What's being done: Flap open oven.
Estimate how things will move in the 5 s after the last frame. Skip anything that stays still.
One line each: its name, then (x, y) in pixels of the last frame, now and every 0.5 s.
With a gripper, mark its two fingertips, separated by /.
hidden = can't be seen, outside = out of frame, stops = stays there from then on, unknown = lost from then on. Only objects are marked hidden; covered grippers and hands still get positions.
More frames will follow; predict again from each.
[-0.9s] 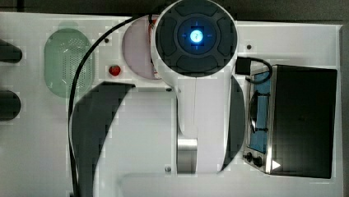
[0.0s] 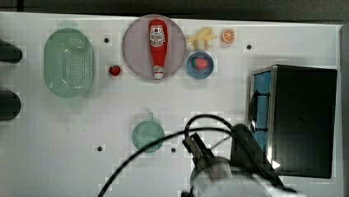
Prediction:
blue oven door: (260, 112) (260, 112) (260, 112) (260, 112) (260, 112) (260, 112) (260, 112) (251, 111) (239, 110) (230, 109) (230, 109)
gripper: (211, 168)/(197, 145) (212, 152)/(205, 141) (248, 124)/(238, 118) (276, 117)/(266, 115) (273, 122)/(264, 121) (270, 120)/(261, 119) (266, 116)/(257, 116) (249, 111)/(240, 112) (219, 110)/(212, 111) (211, 114)/(205, 115) (206, 110)/(200, 109)

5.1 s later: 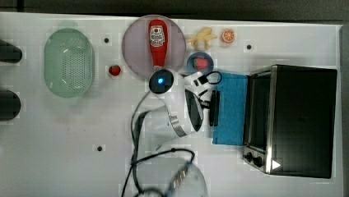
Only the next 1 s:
gripper: (202, 106)/(195, 104) (191, 80)/(182, 73) (211, 102)/(200, 91)

